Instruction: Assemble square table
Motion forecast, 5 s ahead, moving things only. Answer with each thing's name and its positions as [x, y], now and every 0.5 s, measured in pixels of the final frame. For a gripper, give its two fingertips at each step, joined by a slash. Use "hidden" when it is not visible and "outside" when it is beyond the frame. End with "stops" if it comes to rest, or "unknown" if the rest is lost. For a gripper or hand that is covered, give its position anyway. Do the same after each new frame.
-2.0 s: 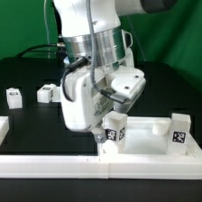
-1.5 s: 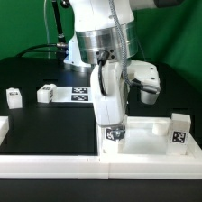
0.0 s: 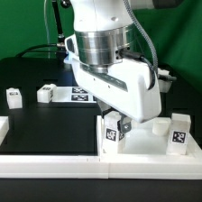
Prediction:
gripper: [108, 120]/[124, 130] [112, 121]/[116, 129] [120, 122]/[116, 130] [122, 119]/[114, 134] [141, 98]/[135, 114] [141, 99]/[135, 114] [150, 89]/[150, 106] [152, 90]/[152, 107] [153, 95]/[156, 108] [149, 102]/[155, 115] [137, 109]/[142, 124]

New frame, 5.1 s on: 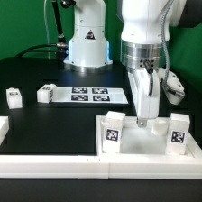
white square tabletop: [144, 141] [144, 141] [144, 141] [143, 141] [143, 140] [143, 140] [132, 137] [110, 131] [104, 126] stops
white table leg: [113, 133] [113, 133] [113, 133] [113, 132] [113, 131] [113, 131] [115, 131] [110, 129] [130, 123] [137, 117] [140, 111]
white table leg: [178, 134] [178, 134] [178, 134] [177, 134] [177, 133] [177, 133] [172, 126] [151, 115] [139, 103] hidden hidden
gripper: [138, 109]/[142, 124] [135, 112]/[140, 122] [133, 117]/[138, 127] [133, 120]/[136, 127] [134, 123]/[134, 124] [134, 123]/[134, 124] [121, 121]/[122, 122] [87, 118]/[88, 118] [75, 118]/[77, 118] [69, 120]/[71, 120] [79, 130]/[81, 130]

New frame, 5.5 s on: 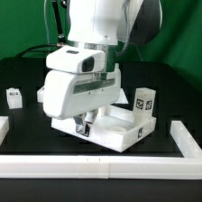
white square tabletop: [104, 125] [116, 130] [131, 134] [143, 137] [143, 139] stops
white table leg: [144, 105] hidden hidden hidden hidden hidden hidden [162, 108] stops
white table leg: hidden hidden [99, 102] [110, 104] [110, 106] stops
gripper: [83, 132]/[85, 131] [126, 150]/[126, 148] [125, 150]/[124, 148] [145, 153]/[144, 151] [146, 158]/[140, 148] [145, 159]/[139, 147] [142, 158]/[136, 145] [106, 129]/[110, 121] [94, 124]/[109, 118] [46, 102]/[75, 100] [46, 104]/[80, 104]

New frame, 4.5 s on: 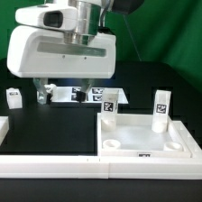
white table leg: [47, 93] [47, 93] [47, 93] [47, 93] [47, 93] [47, 93] [47, 93] [47, 93] [49, 93] [51, 92] [51, 89]
gripper: [46, 102]/[75, 100] [46, 104]/[80, 104] [24, 94]/[57, 94] [29, 94]/[60, 93] [33, 88]/[61, 89] [25, 88]/[51, 89] [23, 86]/[48, 88] [36, 91]/[59, 93] [39, 92]/[59, 94] [44, 92]/[54, 93] [46, 88]/[56, 89]

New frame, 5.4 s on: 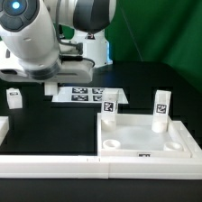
white table leg: [52, 86] [55, 74] [63, 70] [113, 75] [147, 81] [153, 98] [163, 104] [177, 104] [180, 113] [178, 122] [177, 128]
gripper: [46, 84]/[58, 85] [50, 75]/[63, 75] [47, 64]/[62, 64] [100, 63]/[117, 64] [138, 67]/[156, 67] [156, 86]/[172, 86] [149, 93]/[165, 94] [171, 86]/[189, 86] [173, 100]/[190, 100] [169, 109]/[186, 110] [171, 114]/[187, 115]

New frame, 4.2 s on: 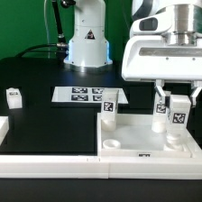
white table leg: [178, 119] [178, 124] [178, 129] [176, 127] [176, 127] [176, 127] [176, 127] [176, 127] [178, 127] [179, 127] [175, 129]
gripper: [171, 105]/[188, 106] [170, 110]/[186, 111] [170, 117]/[187, 117] [163, 116]/[194, 118] [160, 116]/[196, 118] [159, 117]/[195, 119] [154, 112]/[190, 116] [165, 115]/outside [171, 119]/[199, 122] [174, 119]/[190, 122] [169, 120]/[179, 125]

